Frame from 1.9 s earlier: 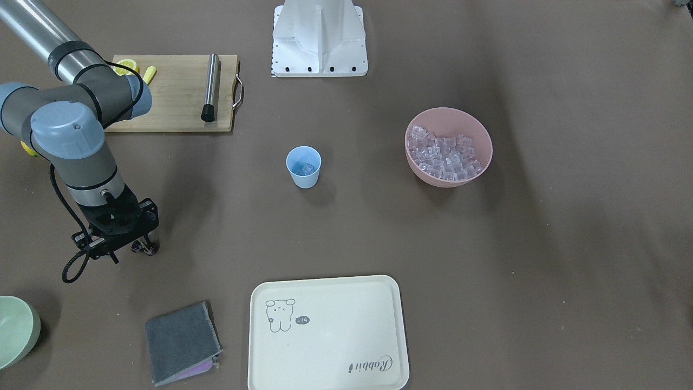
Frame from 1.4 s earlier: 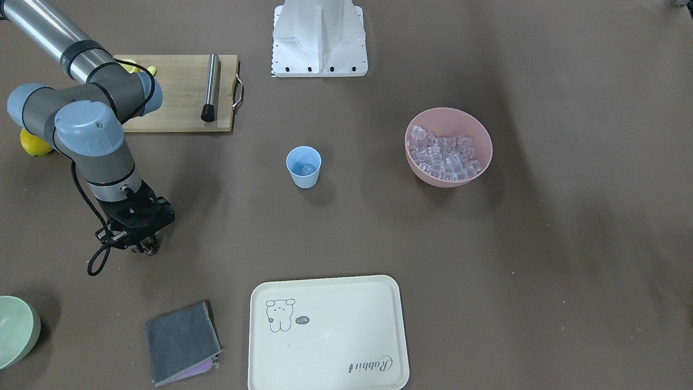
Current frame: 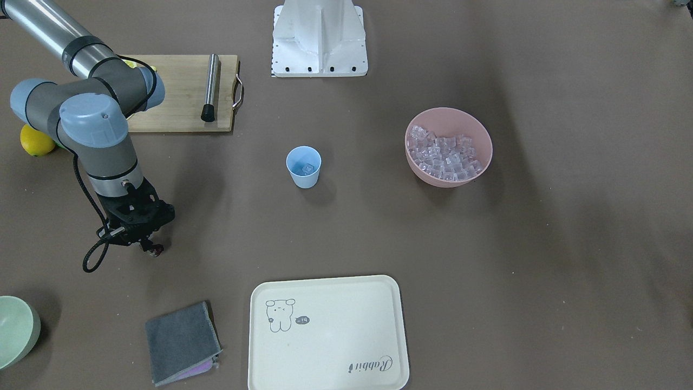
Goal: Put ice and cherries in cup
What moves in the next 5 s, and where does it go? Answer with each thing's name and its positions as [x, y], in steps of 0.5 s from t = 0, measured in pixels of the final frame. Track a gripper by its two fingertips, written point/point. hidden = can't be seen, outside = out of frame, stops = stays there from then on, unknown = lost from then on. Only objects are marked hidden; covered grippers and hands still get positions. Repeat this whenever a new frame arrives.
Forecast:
dark red cherries: [153, 248] [205, 213] [257, 177] [287, 158] [295, 155] [302, 151] [304, 152] [304, 154] [304, 156] [304, 160] [303, 163]
robot's right gripper: [147, 247]/[146, 248] [196, 222]/[196, 222] [266, 177]/[265, 177] [280, 147]/[279, 147] [297, 141]/[296, 141] [296, 145]/[296, 145] [293, 151]/[293, 151] [295, 151]/[294, 151] [296, 152]/[295, 152] [303, 155]/[284, 155] [302, 157]/[262, 157]

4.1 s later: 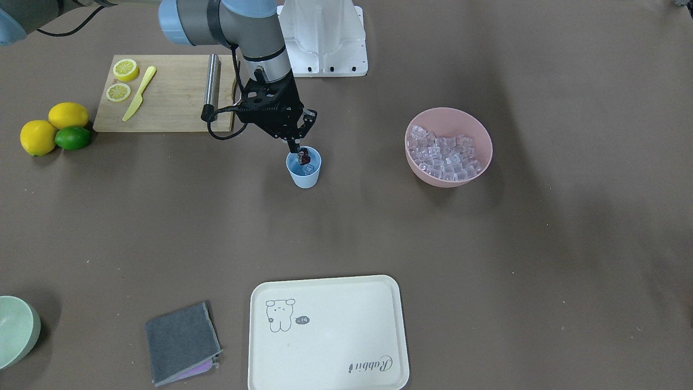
robot's left gripper: outside outside outside outside outside outside/[690, 116] outside/[689, 110] stops
robot's right gripper: [296, 152]/[295, 152] [304, 156]/[279, 156] [297, 160]/[256, 160] [252, 168]/[207, 171] [112, 171]/[58, 181] outside outside outside outside outside outside

